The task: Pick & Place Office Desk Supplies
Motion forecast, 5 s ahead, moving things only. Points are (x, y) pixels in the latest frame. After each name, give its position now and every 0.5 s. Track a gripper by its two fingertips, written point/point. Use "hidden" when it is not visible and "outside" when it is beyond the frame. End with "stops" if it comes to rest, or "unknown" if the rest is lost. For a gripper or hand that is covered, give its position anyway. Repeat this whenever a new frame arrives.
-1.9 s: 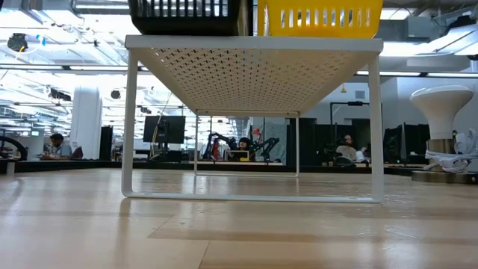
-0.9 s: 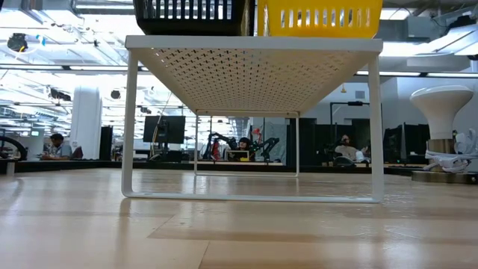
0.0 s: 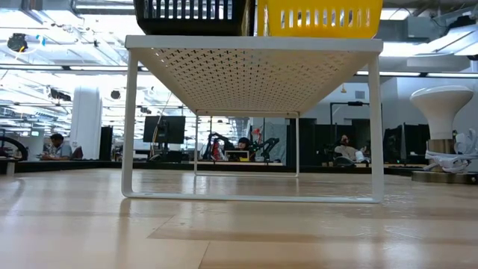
robot's left gripper: outside outside (125, 2)/outside (111, 45)/(107, 41) (120, 69)/(117, 66) (124, 79)/(121, 77) (124, 85)/(121, 83) stops
robot's right gripper: outside outside outside outside outside outside outside outside outside outside (364, 10)/(358, 16)

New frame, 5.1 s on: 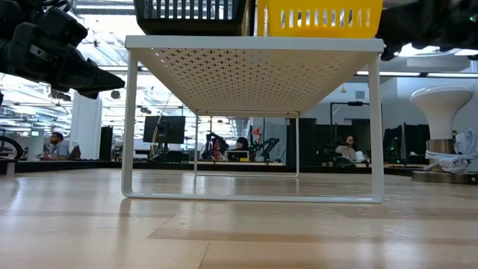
robot's right gripper: (369, 12)/(362, 18) (391, 18)/(383, 23) (400, 34)/(392, 39) (398, 49)/(389, 53) stops

